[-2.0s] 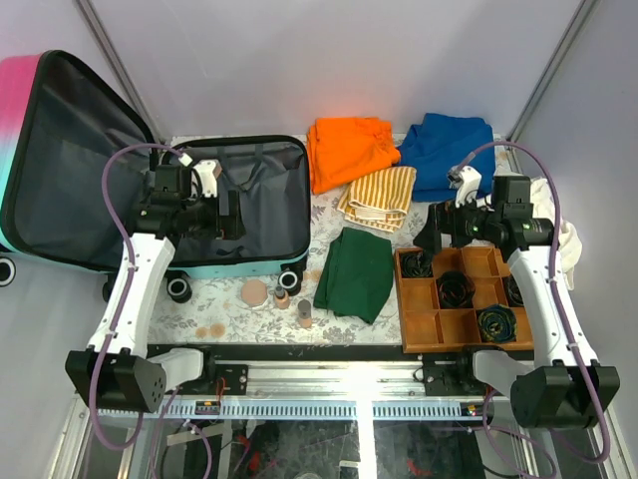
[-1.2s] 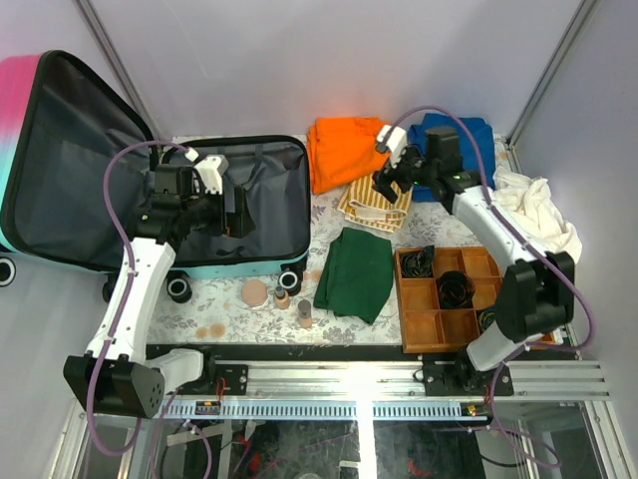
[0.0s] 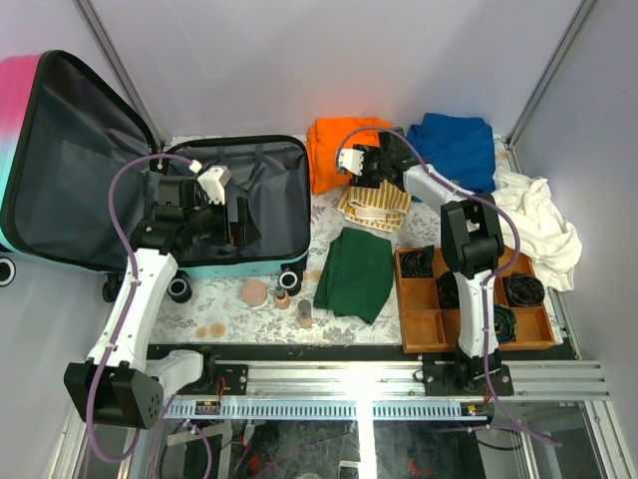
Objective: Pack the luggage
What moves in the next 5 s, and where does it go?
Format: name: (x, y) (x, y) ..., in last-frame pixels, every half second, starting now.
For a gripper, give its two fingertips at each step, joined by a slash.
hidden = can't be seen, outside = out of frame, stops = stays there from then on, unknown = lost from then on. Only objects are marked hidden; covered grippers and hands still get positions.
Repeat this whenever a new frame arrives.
orange folded garment: (348, 151) (348, 151) (348, 151) (348, 150) (347, 145) (348, 135) (354, 127) (369, 105) (365, 148) (364, 170) (368, 179)
robot's left gripper: (230, 231)/(261, 235) (230, 233)/(261, 236) (230, 232)/(261, 234) (230, 232)/(261, 234) (230, 232)/(261, 234) (228, 231)/(259, 232) (226, 229)/(257, 229) (222, 228)/(253, 226) (220, 228)/(252, 224) (220, 228)/(252, 223) (223, 225)/(253, 217)
robot's right gripper: (361, 179)/(363, 159) (359, 177)/(360, 159) (355, 168)/(356, 149) (356, 174)/(354, 157) (351, 150)/(351, 146) (353, 137)/(354, 133) (359, 109)/(361, 105) (375, 78)/(377, 73) (369, 127)/(371, 122) (383, 160)/(387, 156) (390, 151)/(396, 150)

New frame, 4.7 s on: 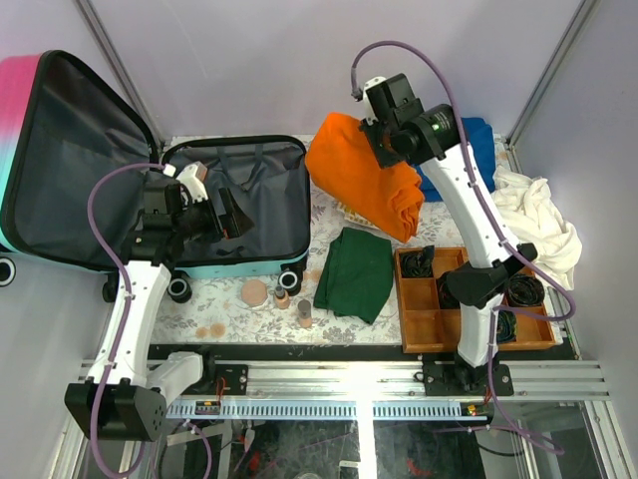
orange folded garment: (365, 175) (370, 183) (347, 182) (318, 190) (299, 197) (294, 197) (279, 199) (266, 210) (266, 209) (267, 209) (260, 212)
robot's left gripper: (222, 229)/(253, 222) (223, 225)/(253, 217) (223, 224)/(253, 215) (211, 201)/(237, 184) (232, 177)/(252, 158) (224, 175)/(242, 153) (190, 182)/(208, 159) (185, 195)/(207, 175) (208, 212)/(225, 203) (224, 224)/(241, 216) (235, 222)/(236, 222)
robot's right gripper: (383, 157)/(388, 154) (406, 148)/(412, 149) (342, 157)/(346, 158) (284, 183)/(288, 183) (271, 190)/(275, 190) (265, 195)/(268, 195) (245, 201)/(254, 201) (223, 194)/(247, 185) (319, 154)/(345, 145) (397, 177)/(422, 179) (403, 191)/(429, 190)

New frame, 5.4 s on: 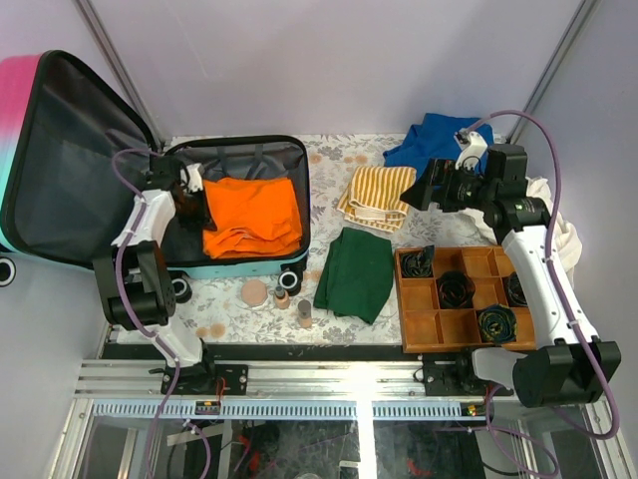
orange folded garment: (251, 217) (227, 219) (222, 219) stops
yellow and white striped garment: (378, 198) (378, 198) (378, 198) (378, 198) (378, 198) (378, 198) (377, 196) (380, 182) (383, 160) (289, 166) (250, 200)
robot's left gripper: (209, 228)/(211, 228) (184, 231)/(185, 231) (159, 226)/(192, 229) (176, 228)/(206, 235) (182, 229)/(214, 234) (194, 195)/(227, 203) (206, 195)/(238, 204) (213, 196)/(244, 204) (214, 195)/(245, 202) (183, 187)/(215, 182) (176, 187)/(208, 179)
robot's right gripper: (401, 196)/(427, 196) (400, 200)/(425, 199) (400, 203)/(425, 202) (400, 205)/(426, 207) (400, 203)/(424, 209) (395, 209)/(414, 218) (393, 211)/(398, 214) (398, 177)/(398, 178) (388, 146)/(389, 147) (287, 144)/(287, 144) (245, 204)/(245, 204)

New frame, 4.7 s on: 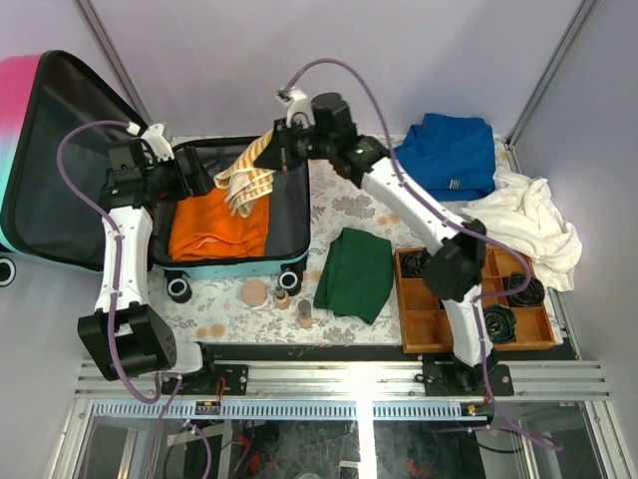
yellow and white striped garment: (248, 175) (252, 216) (271, 218) stops
robot's left gripper: (180, 187)/(213, 181) (186, 189)/(216, 184) (238, 202)/(255, 205) (255, 209)/(265, 211) (279, 215)/(289, 218) (272, 223)/(283, 227) (267, 193)/(280, 198) (280, 205)/(290, 208) (264, 190)/(291, 199) (254, 191)/(281, 198) (241, 188)/(269, 195)
robot's right gripper: (256, 164)/(256, 163) (267, 225)/(267, 225) (294, 224)/(295, 223) (291, 221)/(314, 210) (349, 193)/(374, 187) (362, 189)/(386, 185) (366, 185)/(390, 181) (379, 177)/(405, 171) (413, 195)/(432, 169) (421, 198)/(428, 169) (423, 198)/(427, 176)

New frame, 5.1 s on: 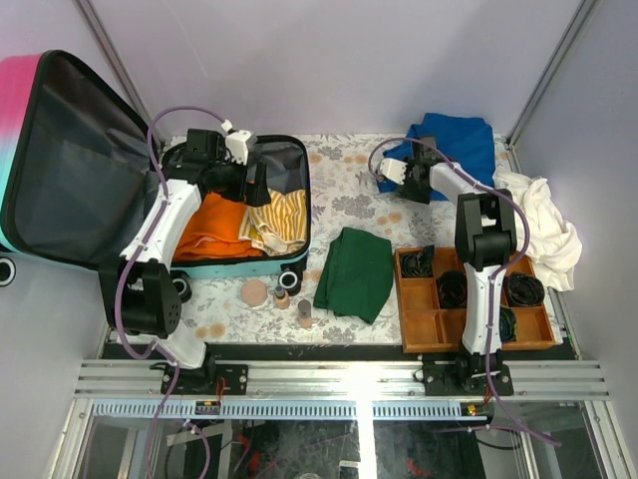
dark green folded garment: (356, 274) (356, 274) (356, 274) (356, 275) (375, 233) (390, 222) (393, 222) (393, 223) (384, 193) (347, 129) (281, 129)
robot's left gripper: (242, 191)/(269, 199) (257, 205)/(280, 221) (257, 204)/(280, 221) (257, 204)/(281, 220) (268, 195)/(295, 208) (326, 199)/(359, 206) (335, 223)/(366, 222) (351, 233)/(362, 233) (358, 214)/(359, 214) (307, 139)/(308, 139) (245, 131)/(247, 131)
robot's right gripper: (421, 198)/(426, 176) (398, 201)/(407, 176) (362, 242)/(366, 219) (362, 255)/(363, 249) (392, 215)/(392, 215) (417, 217)/(418, 217) (410, 219)/(429, 221) (414, 224)/(424, 226) (413, 206)/(413, 206) (372, 125)/(372, 125) (308, 133)/(308, 133)

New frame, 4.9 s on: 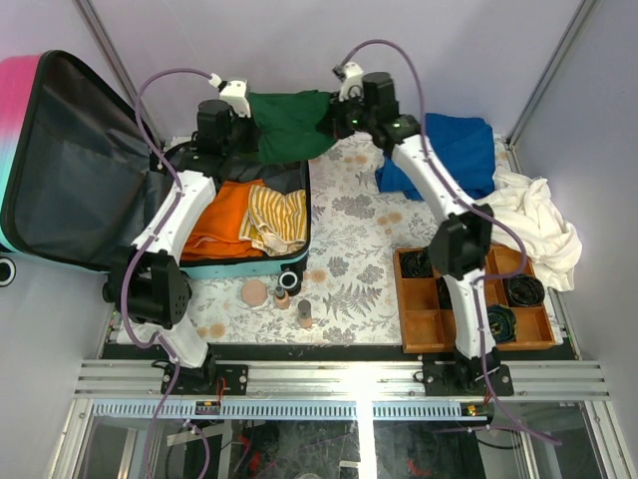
dark green folded garment: (287, 126) (237, 149) (222, 171) stops
blue folded garment: (445, 159) (445, 159) (445, 159) (445, 159) (445, 159) (445, 159) (445, 159) (436, 159) (403, 166) (372, 173) (372, 173)
robot's left gripper: (253, 129)/(254, 129) (200, 148)/(201, 148) (185, 175)/(187, 175) (165, 157)/(197, 155) (223, 153)/(243, 156) (213, 164)/(241, 168) (207, 150)/(238, 156) (210, 153)/(239, 159) (215, 153)/(244, 157) (254, 162)/(282, 168) (281, 169)/(309, 179)
robot's right gripper: (319, 127)/(319, 127) (268, 153)/(268, 153) (250, 175)/(263, 167) (275, 138)/(295, 125) (362, 156)/(383, 145) (417, 188)/(435, 163) (426, 203)/(434, 174) (425, 185)/(425, 185) (363, 175)/(363, 174) (355, 163)/(370, 152) (399, 176)/(413, 170)

